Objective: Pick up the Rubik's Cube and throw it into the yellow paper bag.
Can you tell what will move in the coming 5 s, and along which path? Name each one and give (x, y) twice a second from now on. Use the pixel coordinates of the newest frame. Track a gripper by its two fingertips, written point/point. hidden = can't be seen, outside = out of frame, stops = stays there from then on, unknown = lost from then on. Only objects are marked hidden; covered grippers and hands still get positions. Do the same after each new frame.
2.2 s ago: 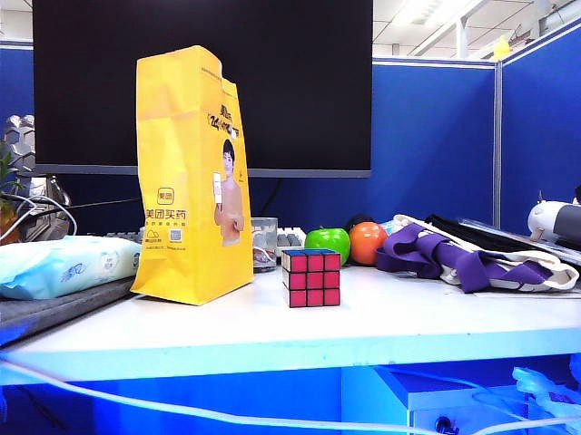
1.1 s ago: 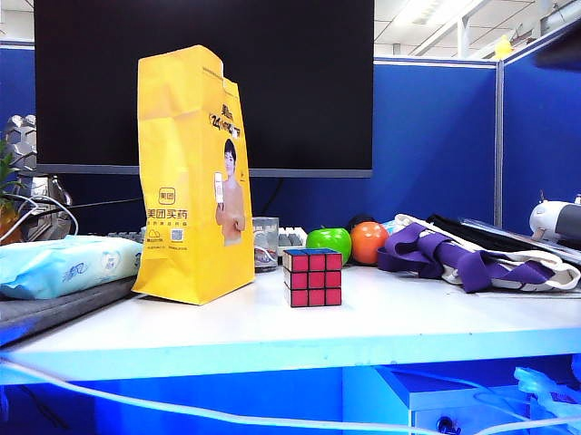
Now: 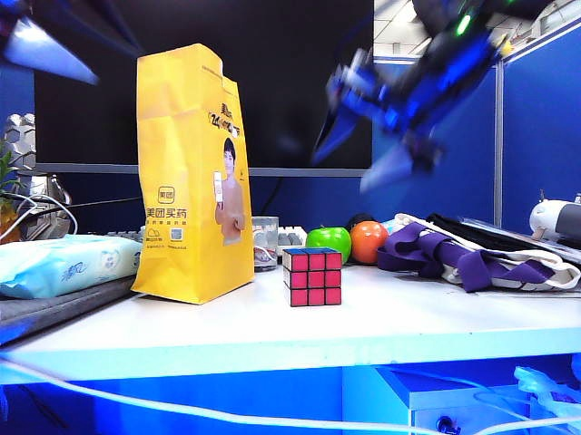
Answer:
Rubik's Cube: (311, 277) (311, 277) (308, 277) (309, 276) (310, 264) (310, 233) (303, 96) (265, 36) (231, 10) (209, 4) (221, 13)
robot's left gripper: (105, 84)/(154, 69) (125, 122)/(172, 109) (118, 129)/(166, 119) (121, 128)/(169, 117) (118, 128)/(167, 119) (106, 113)/(158, 111) (106, 84)/(160, 84) (110, 76)/(163, 75) (123, 67)/(174, 60) (124, 67)/(175, 59) (117, 69)/(169, 62)
robot's right gripper: (312, 154)/(359, 181) (299, 223)/(349, 246) (277, 261)/(329, 280) (272, 278)/(326, 287) (284, 285)/(321, 290) (280, 247)/(315, 252) (283, 105)/(314, 111) outside/(273, 13) outside/(228, 26) outside/(195, 13) outside/(213, 25)

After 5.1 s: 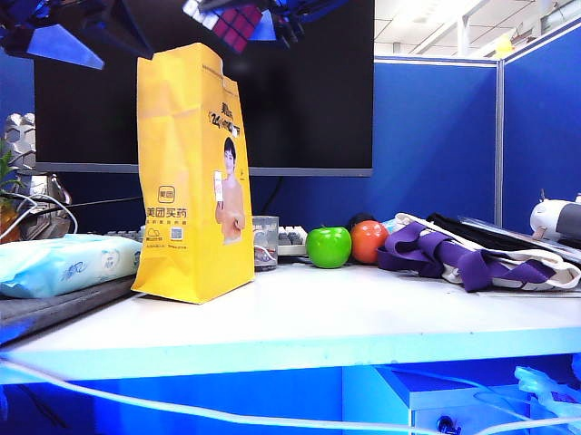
Rubik's Cube: (223, 14) (219, 3) (205, 17) (198, 26) (201, 26) hidden hidden hidden hidden hidden hidden
yellow paper bag: (192, 178) (192, 178) (192, 178) (192, 178) (189, 177) (174, 173) (186, 176) stops
robot's left gripper: (112, 68)/(165, 62) (109, 61)/(163, 56) (109, 62)/(162, 57) (108, 66)/(162, 61) (107, 66)/(161, 61) (107, 65)/(161, 60) (68, 51)/(126, 47) outside outside outside outside
robot's right gripper: (198, 1)/(219, 29) outside/(220, 7) outside/(194, 24) (173, 17)/(196, 39) (172, 18)/(207, 46) (179, 15)/(218, 40) (272, 21)/(272, 21) outside outside outside outside

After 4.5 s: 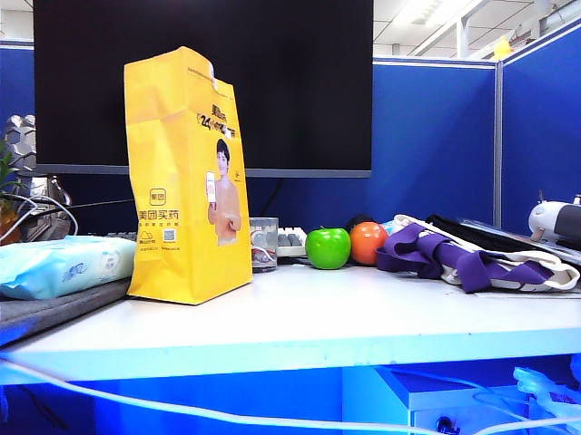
robot's right gripper: outside outside (414, 31)/(414, 31) (390, 133)/(390, 133) (394, 133)/(394, 134) (486, 74)/(487, 75) outside outside outside outside outside

